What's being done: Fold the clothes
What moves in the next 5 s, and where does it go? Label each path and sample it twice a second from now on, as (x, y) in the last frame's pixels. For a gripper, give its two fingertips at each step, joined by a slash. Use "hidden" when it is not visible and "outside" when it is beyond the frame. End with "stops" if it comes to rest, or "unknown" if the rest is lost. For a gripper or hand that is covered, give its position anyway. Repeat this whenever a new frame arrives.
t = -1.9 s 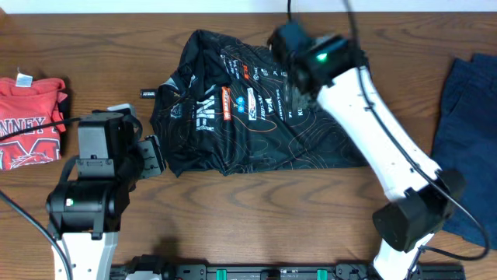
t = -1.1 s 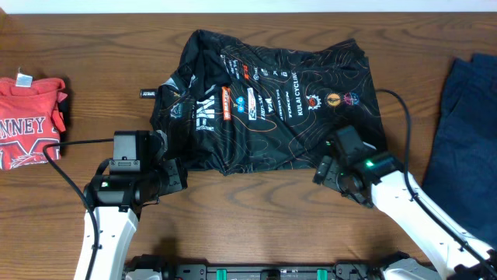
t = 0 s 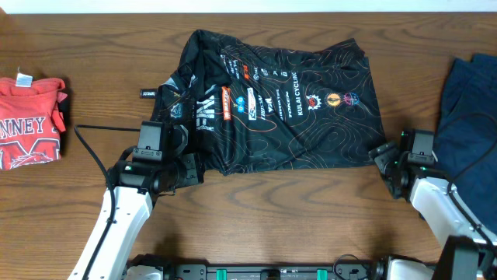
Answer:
black cycling jersey: (264, 109) (264, 109) (264, 109) (264, 109) (264, 111) (263, 118) (262, 131) (264, 132) (266, 131) (269, 128) (271, 122)
robot's left gripper: (187, 169)/(206, 167) (185, 172)/(202, 169) (183, 181)/(207, 171) (184, 165)/(199, 156) (187, 165)/(188, 165) (179, 176)/(180, 176) (171, 185)/(172, 185) (172, 184)/(173, 183) (171, 168)/(171, 167) (169, 161)/(169, 160) (171, 144)/(172, 144)
robot's right gripper: (378, 152)/(393, 179) (380, 156)/(380, 156) (376, 155)/(376, 155) (373, 154)/(373, 154) (373, 157)/(373, 157) (377, 170)/(377, 170) (385, 178)/(385, 178) (396, 170)/(396, 170) (399, 173)/(399, 173) (411, 155)/(411, 155) (407, 151)/(407, 151)

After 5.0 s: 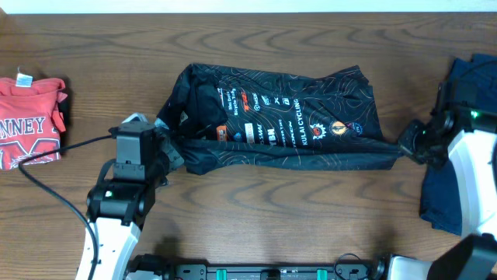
robot's left gripper: (171, 144)/(172, 144) (175, 134)/(176, 134) (175, 132)/(176, 132) (175, 122)/(176, 121) (174, 116)/(174, 115) (164, 120)/(165, 119) (173, 115)/(173, 114) (169, 123)/(183, 112) (168, 101)/(186, 93) (189, 112)/(207, 108) (192, 100)/(212, 97)
robot's right gripper: (407, 151)/(407, 151) (396, 129)/(396, 129) (379, 120)/(379, 120) (379, 119)/(379, 119) (380, 120)/(380, 120) (381, 121)/(381, 121) (383, 118)/(383, 118) (371, 106)/(391, 120) (361, 94)/(383, 102) (354, 105)/(376, 109) (344, 112)/(365, 115)

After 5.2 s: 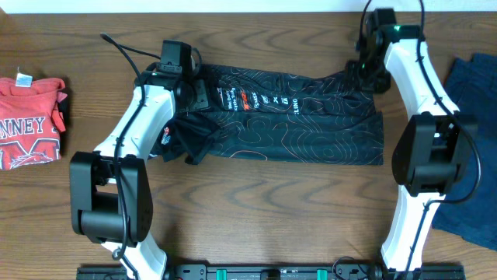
robot's left gripper: (189, 101)/(209, 98) (185, 101)/(205, 97) (185, 101)/(205, 98) (185, 101)/(205, 98) (185, 101)/(205, 98) (185, 101)/(205, 98) (193, 96)/(214, 93) (198, 80)/(217, 75) (209, 89)/(217, 86) (214, 86)/(215, 85) (199, 71)/(200, 71)
robot's right gripper: (346, 86)/(364, 89) (326, 92)/(345, 93) (340, 95)/(364, 98) (349, 91)/(371, 95) (350, 84)/(360, 86) (355, 84)/(355, 84) (355, 84)/(355, 84) (355, 85)/(355, 85) (355, 85)/(355, 85) (356, 85)/(356, 85) (374, 69)/(374, 69)

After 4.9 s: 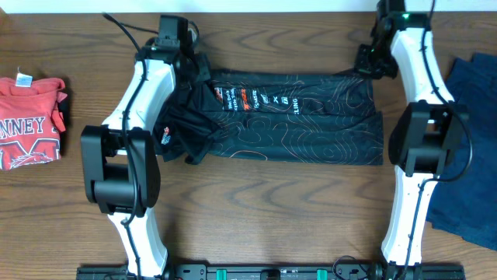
robot's left gripper: (204, 74)/(205, 74) (188, 63)/(188, 63) (150, 47)/(151, 47) (156, 56)/(170, 57) (200, 77)/(218, 79) (240, 89)/(254, 93) (239, 89)/(253, 92) (237, 102)/(244, 103) (235, 102)/(235, 102) (212, 65)/(213, 65) (185, 69)/(186, 69)
robot's right gripper: (366, 75)/(366, 75) (377, 63)/(377, 63) (379, 65)/(379, 65) (382, 65)/(382, 65) (381, 66)/(381, 66) (372, 67)/(372, 67) (372, 67)/(372, 67) (372, 67)/(372, 67) (372, 68)/(372, 68) (372, 68)/(372, 68) (375, 57)/(375, 57)

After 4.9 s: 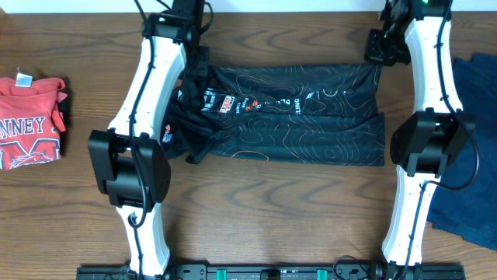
black cycling jersey: (269, 116) (267, 114) (264, 119) (265, 124) (265, 124) (264, 129) stops
robot's left gripper: (188, 69)/(189, 70) (171, 68)/(172, 68) (156, 81)/(157, 81) (156, 92)/(157, 92) (163, 99)/(164, 99) (171, 121)/(172, 121) (175, 138)/(176, 138) (172, 145)/(188, 144) (170, 142)/(191, 140) (174, 134)/(199, 131) (177, 97)/(210, 93)
robot's right gripper: (375, 60)/(375, 60) (374, 60)/(374, 60) (366, 75)/(366, 75) (355, 69)/(355, 69) (377, 74)/(377, 74) (374, 111)/(374, 111) (367, 146)/(367, 146) (363, 145)/(363, 145) (354, 141)/(373, 147) (350, 136)/(376, 144) (352, 115)/(386, 125)

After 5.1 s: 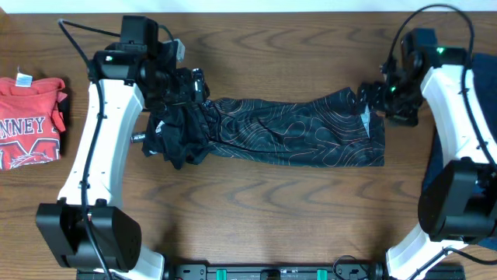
black cycling jersey: (264, 131) (264, 131) (264, 131) (264, 131) (264, 131) (264, 131) (264, 131) (263, 131) (260, 131) (256, 131) (276, 131)
robot's left gripper: (176, 97)/(209, 92) (154, 114)/(181, 102) (156, 124)/(181, 112) (147, 127)/(172, 113) (153, 137)/(176, 122) (154, 133)/(173, 115) (145, 115)/(167, 101) stops
robot's right gripper: (353, 109)/(389, 119) (352, 104)/(388, 114) (351, 106)/(387, 115) (351, 106)/(387, 116) (355, 104)/(392, 114) (370, 126)/(401, 142) (356, 129)/(381, 148) (355, 123)/(378, 142) (337, 122)/(359, 136) (345, 132)/(345, 132) (372, 134)/(372, 134)

